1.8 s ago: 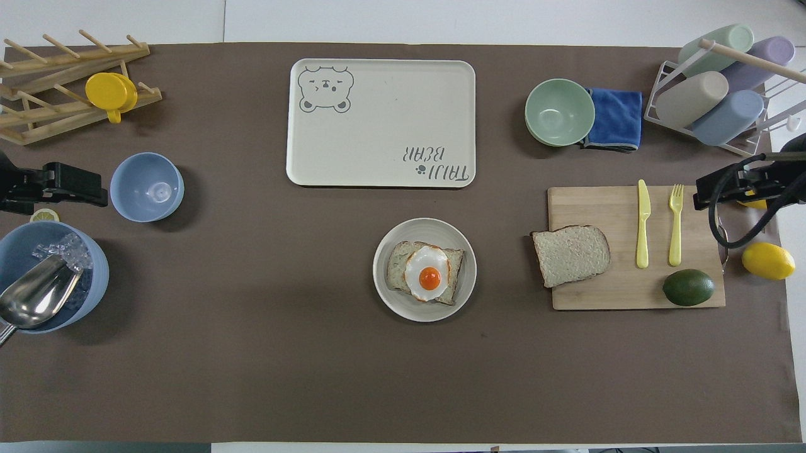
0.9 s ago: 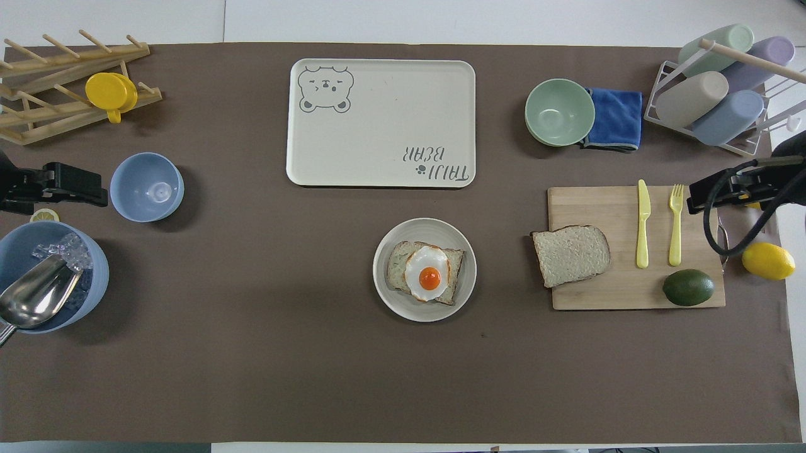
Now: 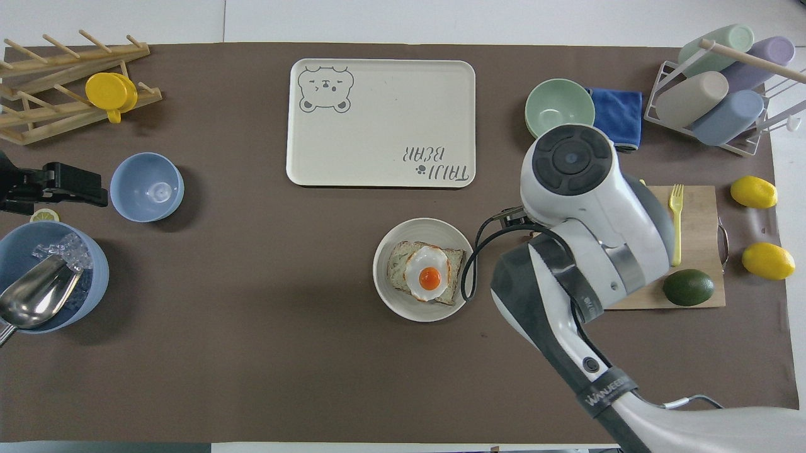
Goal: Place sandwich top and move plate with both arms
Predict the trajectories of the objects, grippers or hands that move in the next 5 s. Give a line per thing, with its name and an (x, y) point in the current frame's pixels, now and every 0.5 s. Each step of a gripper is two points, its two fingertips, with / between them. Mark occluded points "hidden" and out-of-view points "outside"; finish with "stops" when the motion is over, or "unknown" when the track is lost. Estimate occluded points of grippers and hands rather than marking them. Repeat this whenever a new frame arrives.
plain bread slice: hidden (570, 255) (570, 255) (571, 255) (572, 254) (562, 250) (473, 256) (437, 263) stops
robot's right gripper: (550, 224)/(503, 239) (555, 238)/(512, 254) (557, 247)/(517, 261) (557, 251)/(526, 262) (557, 256)/(543, 261) (547, 243)/(542, 245) (461, 252)/(456, 255) (437, 261)/(432, 264) (429, 269)/(424, 270) (419, 265)/(413, 267) (417, 259)/(388, 269)

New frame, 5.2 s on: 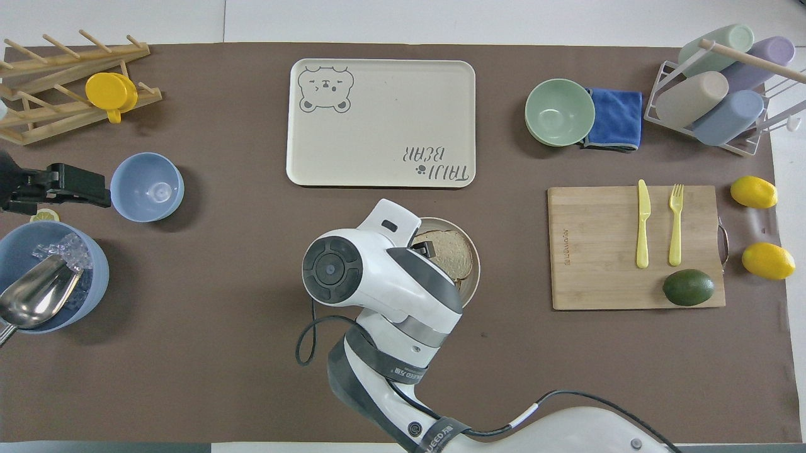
plain bread slice: (431, 260) hidden (431, 260) (431, 260) (431, 260) (431, 260) (431, 260) (431, 260) (430, 260) (427, 258) (418, 234)
round white plate: (427, 268) (427, 268) (427, 268) (427, 268) (427, 268) (427, 268) (427, 268) (427, 268) (427, 268) (426, 267) (417, 245)
bread slice with fried egg: (428, 271) (428, 271) (428, 271) (428, 271) (428, 271) (428, 271) (428, 271) (428, 271) (427, 271) (426, 269) (417, 246)
robot's left gripper: (103, 197)/(33, 206) (105, 197)/(36, 205) (177, 194)/(118, 204) (286, 208)/(234, 215) (352, 234)/(306, 238) (375, 252)/(331, 253) (385, 255)/(347, 258) (385, 259)/(356, 262) (385, 265)/(369, 266) (381, 266)/(380, 266) (374, 253)/(373, 253)
robot's right gripper: (419, 252)/(376, 263) (499, 220)/(442, 225) (657, 211)/(591, 216) (690, 226)/(625, 234) (715, 228)/(650, 233) (738, 216)/(675, 223) (750, 216)/(687, 224) (754, 214)/(690, 220) stops

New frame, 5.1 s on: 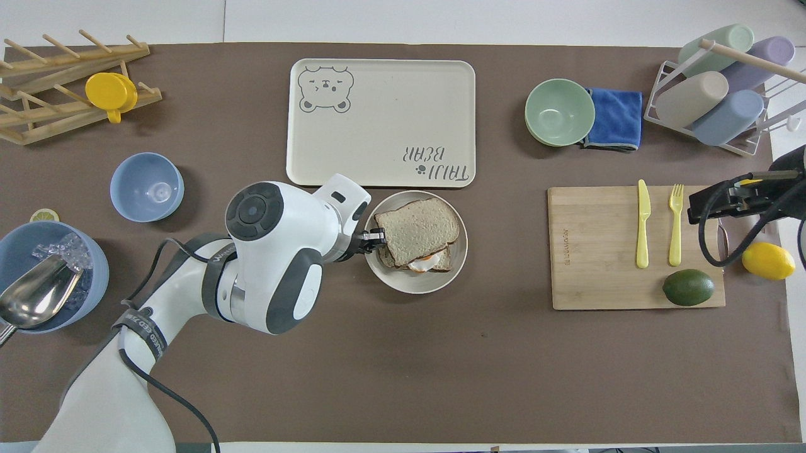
plain bread slice: (417, 230) (386, 164) (376, 135) (373, 125) (365, 117) (361, 109) stops
round white plate: (416, 242) (388, 179) (381, 150) (378, 140) (371, 131) (368, 123) stops
bread slice with fried egg: (416, 243) (390, 181) (381, 151) (378, 140) (372, 132) (369, 125) stops
robot's left gripper: (369, 246)/(368, 247) (333, 183)/(331, 183) (334, 158)/(333, 159) (334, 150)/(333, 151) (322, 143)/(320, 144) (324, 139)/(321, 141) (312, 126)/(285, 142) (248, 106)/(208, 132) (194, 122)/(143, 144) (129, 165)/(64, 177) (116, 199)/(46, 209)

